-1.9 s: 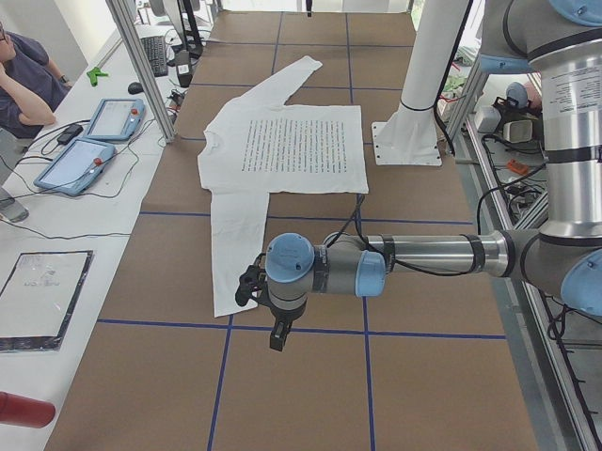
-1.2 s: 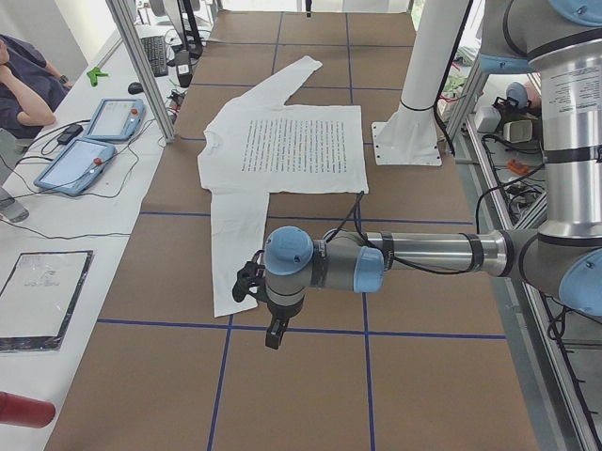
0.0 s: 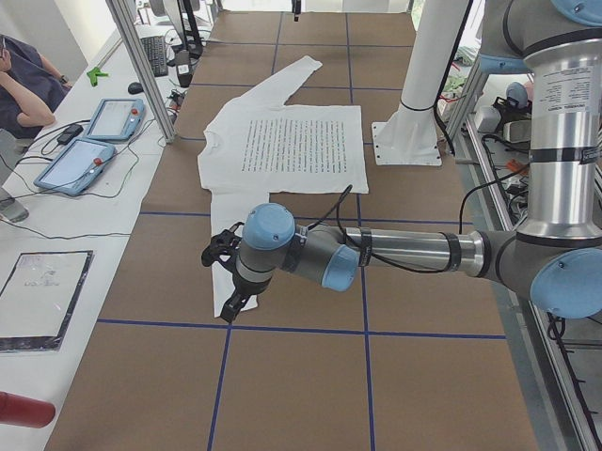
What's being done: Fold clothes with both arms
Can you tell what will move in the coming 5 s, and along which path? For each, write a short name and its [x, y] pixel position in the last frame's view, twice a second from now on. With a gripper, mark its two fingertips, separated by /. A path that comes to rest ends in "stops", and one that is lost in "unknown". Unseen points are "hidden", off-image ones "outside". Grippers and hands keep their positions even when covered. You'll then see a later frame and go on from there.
robot's right gripper: [297, 23]/[294, 16] [301, 45]/[301, 37] [305, 56]/[306, 49] [304, 59]/[305, 54] [304, 61]/[305, 55] [305, 61]/[306, 55] [306, 60]/[306, 59] [303, 58]/[303, 58] [288, 48]/[288, 47] [270, 45]/[270, 44] [251, 55]/[251, 55]

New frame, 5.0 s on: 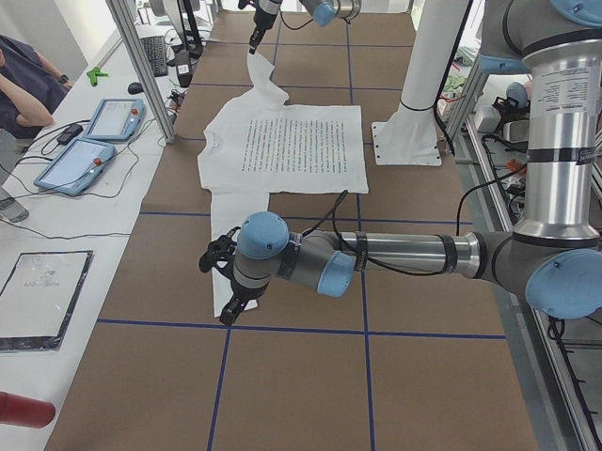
robot's left gripper: [231, 319]/[253, 290] [232, 319]/[253, 290] [232, 319]/[254, 291] [232, 320]/[254, 291] [232, 320]/[254, 291] [232, 319]/[254, 291] [223, 314]/[246, 286] [220, 317]/[243, 291] [230, 317]/[246, 289] [235, 324]/[246, 296] [246, 318]/[257, 292]
robot's right gripper: [250, 56]/[250, 56] [232, 82]/[232, 82] [230, 114]/[231, 114] [246, 134]/[246, 133] [253, 143]/[253, 142] [253, 150]/[255, 142] [248, 144]/[254, 131] [244, 105]/[247, 91] [265, 65]/[262, 54] [277, 50]/[274, 41] [278, 50]/[275, 41]

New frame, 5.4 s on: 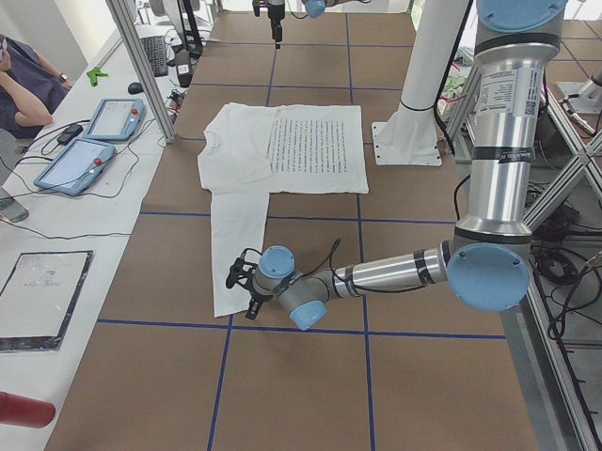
white long-sleeved shirt: [269, 173] [269, 173] [269, 173] [270, 170] [271, 166] [272, 161] [276, 154] [279, 150] stops
robot's left gripper: [250, 313]/[259, 292] [251, 311]/[259, 293] [253, 306]/[257, 297] [248, 279]/[248, 278] [244, 247]/[245, 246] [242, 186]/[242, 185] [247, 133]/[247, 132] [256, 105]/[256, 105] [278, 101]/[278, 100] [290, 102]/[290, 102] [290, 107]/[291, 97]

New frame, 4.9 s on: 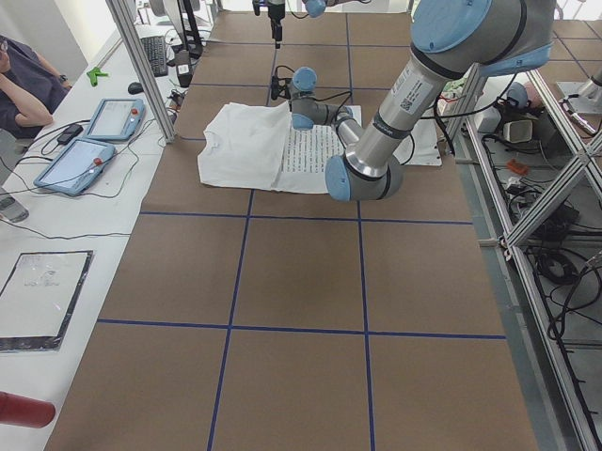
robot's left gripper: [290, 103]/[291, 100] [285, 120]/[287, 100] [277, 135]/[282, 114] [267, 149]/[277, 129] stops
robot's right gripper: [278, 49]/[275, 40] [276, 52]/[274, 43] [273, 75]/[273, 65] [268, 106]/[269, 93] [268, 125]/[270, 110] [273, 130]/[274, 114] [268, 132]/[269, 114] [267, 132]/[268, 114] [267, 131]/[268, 113] [272, 121]/[270, 102] [270, 117]/[269, 99]

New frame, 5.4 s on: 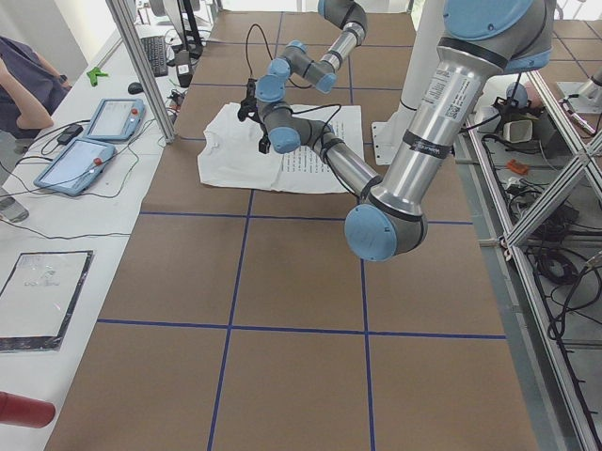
robot's left gripper: [267, 151]/[277, 131] [267, 151]/[278, 131] [267, 151]/[278, 131] [267, 151]/[278, 131] [267, 150]/[278, 130] [267, 150]/[277, 130] [273, 160]/[282, 140] [301, 173]/[306, 152] [333, 182]/[335, 162] [349, 192]/[349, 175] [354, 193]/[354, 182]
robot's right gripper: [264, 121]/[267, 104] [262, 125]/[266, 108] [265, 125]/[269, 107] [269, 122]/[271, 104] [272, 114]/[272, 95] [270, 109]/[269, 91] [287, 101]/[287, 88] [319, 93]/[319, 82] [331, 96]/[331, 85] stops

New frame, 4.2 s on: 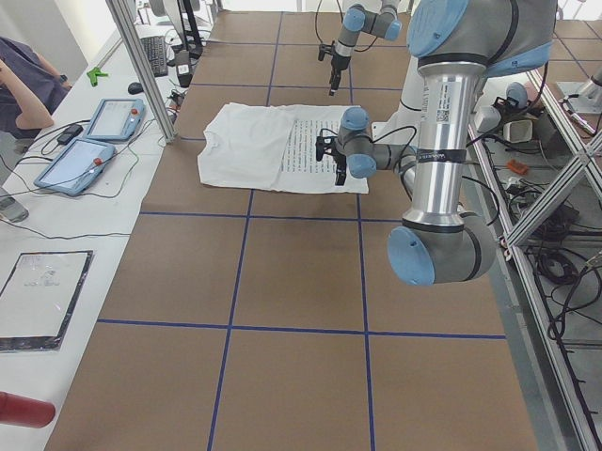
robot's left gripper: [341, 188]/[342, 169] [352, 193]/[352, 178] [356, 194]/[356, 183] [358, 192]/[358, 187] [360, 183]/[360, 183] [361, 180]/[361, 180] stops
robot's right gripper: [331, 96]/[331, 85] [331, 96]/[331, 85] [331, 96]/[331, 85] [331, 96]/[331, 85] [333, 98]/[334, 87] [342, 104]/[343, 93] [347, 109]/[348, 99] [352, 111]/[352, 102] [353, 112]/[353, 104] [354, 113]/[354, 106] [354, 111]/[354, 109]

